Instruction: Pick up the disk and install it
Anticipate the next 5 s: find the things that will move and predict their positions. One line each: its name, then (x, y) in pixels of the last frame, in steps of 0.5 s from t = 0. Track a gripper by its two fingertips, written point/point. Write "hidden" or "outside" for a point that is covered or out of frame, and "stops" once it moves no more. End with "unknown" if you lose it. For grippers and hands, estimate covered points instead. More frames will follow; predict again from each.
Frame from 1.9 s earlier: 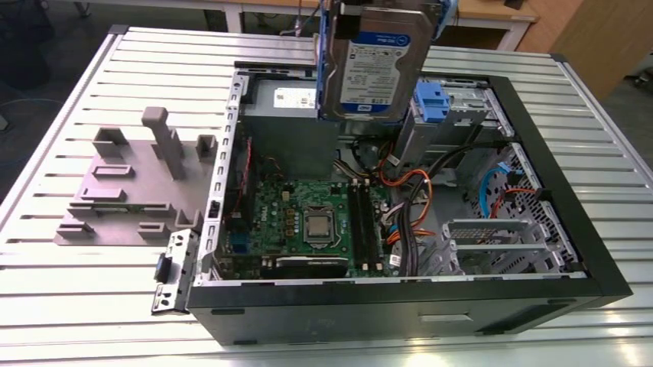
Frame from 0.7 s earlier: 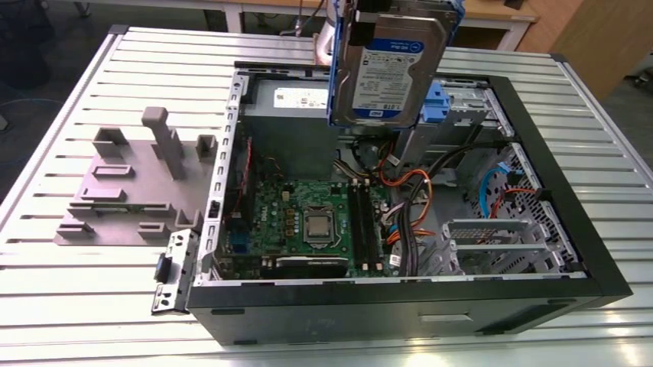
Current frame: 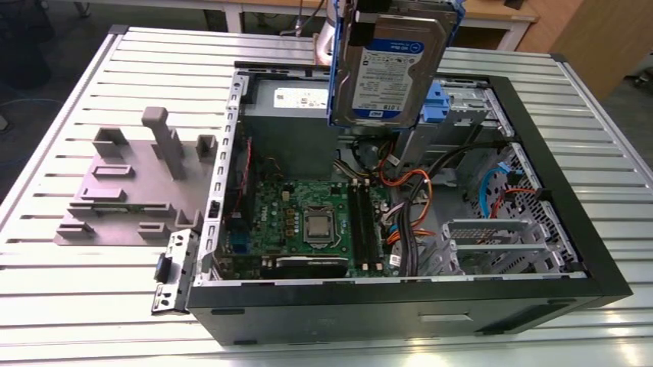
hard disk in blue caddy: (391, 63) (391, 65) (391, 68) (392, 72) (393, 76) (395, 81) (397, 87) (399, 93) (401, 98) (403, 104) (406, 109)
gripper: (357, 28)/(359, 43) (357, 29)/(360, 44) (358, 32)/(360, 47) (359, 36)/(361, 52) (359, 40)/(362, 56) (360, 44)/(362, 60) (361, 48)/(363, 65) (362, 54)/(365, 71) (363, 60)/(366, 78) (364, 65)/(367, 84) (365, 73)/(368, 92)

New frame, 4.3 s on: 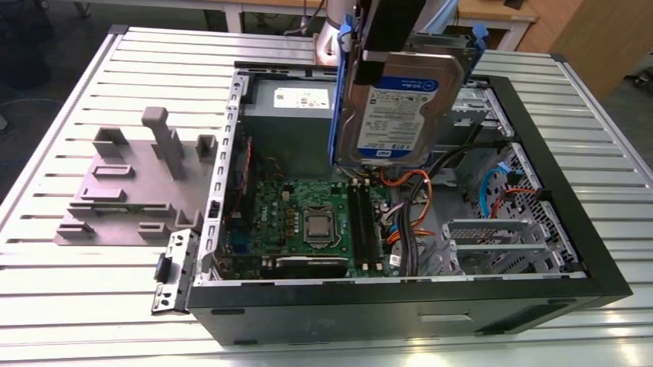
hard disk in blue caddy: (402, 102) (405, 107) (407, 112) (410, 117) (415, 121) (421, 125) (428, 129) (434, 132) (440, 137) (444, 142) (451, 147)
gripper: (364, 63)/(366, 81) (365, 69)/(368, 88) (366, 77)/(369, 97) (368, 79)/(371, 99) (378, 79)/(382, 99) (386, 81)/(390, 100) (391, 86)/(395, 106) (397, 91)/(401, 111) (400, 100)/(405, 121) (404, 107)/(410, 128) (411, 111)/(417, 132)

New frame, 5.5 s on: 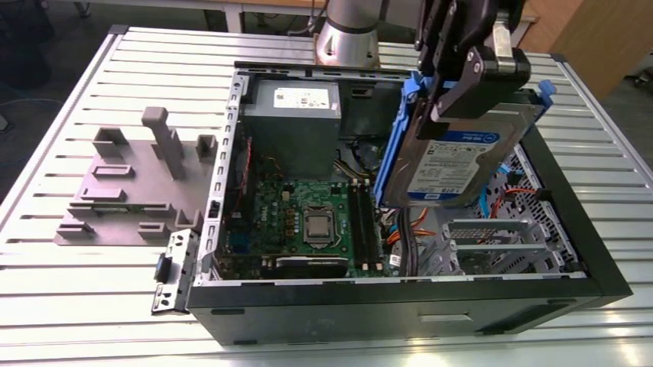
hard disk in blue caddy: (460, 149) (468, 150) (475, 152) (482, 156) (487, 160) (489, 162) (490, 163) (494, 164) (500, 164) (509, 165) (518, 166)
gripper: (421, 112)/(427, 134) (429, 114)/(436, 135) (438, 115)/(446, 137) (445, 120)/(452, 142) (450, 124)/(458, 147) (452, 127)/(460, 149) (452, 127)/(460, 150) (456, 128)/(465, 150) (463, 128)/(472, 151) (472, 129)/(482, 151) (482, 130)/(492, 153)

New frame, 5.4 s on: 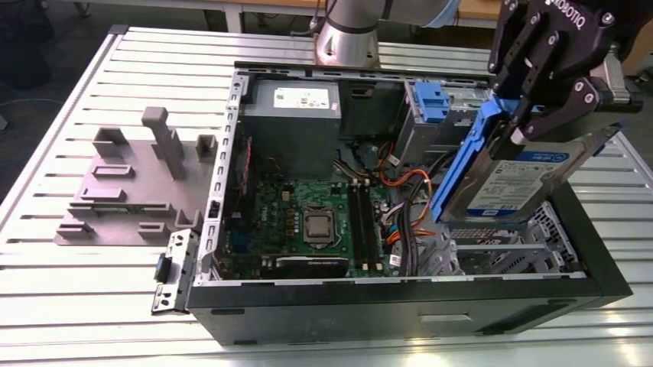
hard disk in blue caddy: (525, 167) (532, 168) (538, 169) (543, 171) (544, 175) (545, 179) (546, 185) (546, 187) (546, 189) stops
gripper: (489, 131)/(500, 154) (499, 133)/(509, 155) (506, 134)/(518, 156) (511, 136)/(523, 158) (511, 139)/(523, 161) (513, 144)/(524, 167) (515, 149)/(526, 172) (515, 151)/(526, 174) (515, 153)/(526, 177) (515, 157)/(526, 181) (514, 159)/(525, 183)

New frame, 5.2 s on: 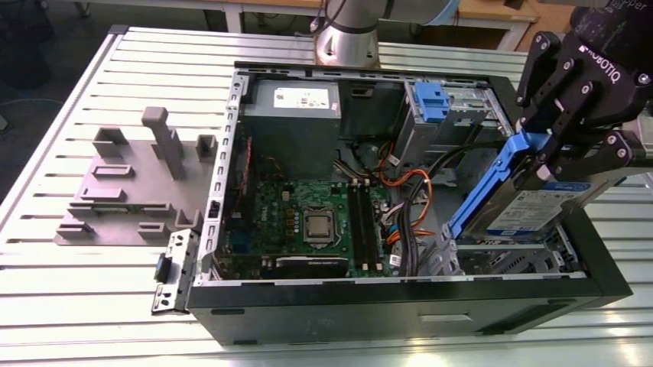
hard disk in blue caddy: (543, 194) (541, 196) (539, 198) (537, 200) (535, 203) (532, 206) (530, 208) (529, 209) (528, 209) (526, 211) (524, 213)
gripper: (514, 160)/(524, 183) (512, 161)/(523, 185) (510, 164)/(521, 188) (508, 168)/(518, 192) (506, 172)/(516, 196) (504, 177)/(513, 200) (501, 180)/(511, 204) (501, 182)/(510, 205) (500, 182)/(509, 206) (498, 184)/(507, 208) (496, 187)/(505, 210)

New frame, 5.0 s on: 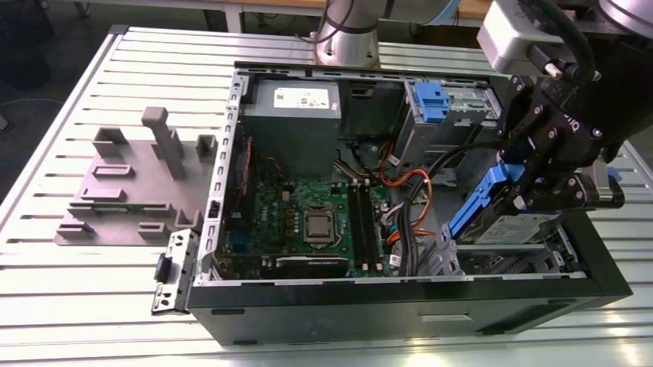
hard disk in blue caddy: (524, 213) (521, 215) (518, 218) (516, 221) (513, 223) (511, 226) (509, 228) (506, 230) stops
gripper: (496, 187)/(505, 210) (493, 190)/(502, 213) (490, 194)/(499, 216) (488, 197)/(496, 219) (485, 200)/(493, 222) (483, 203)/(491, 225) (481, 205)/(488, 228) (479, 208)/(486, 230) stops

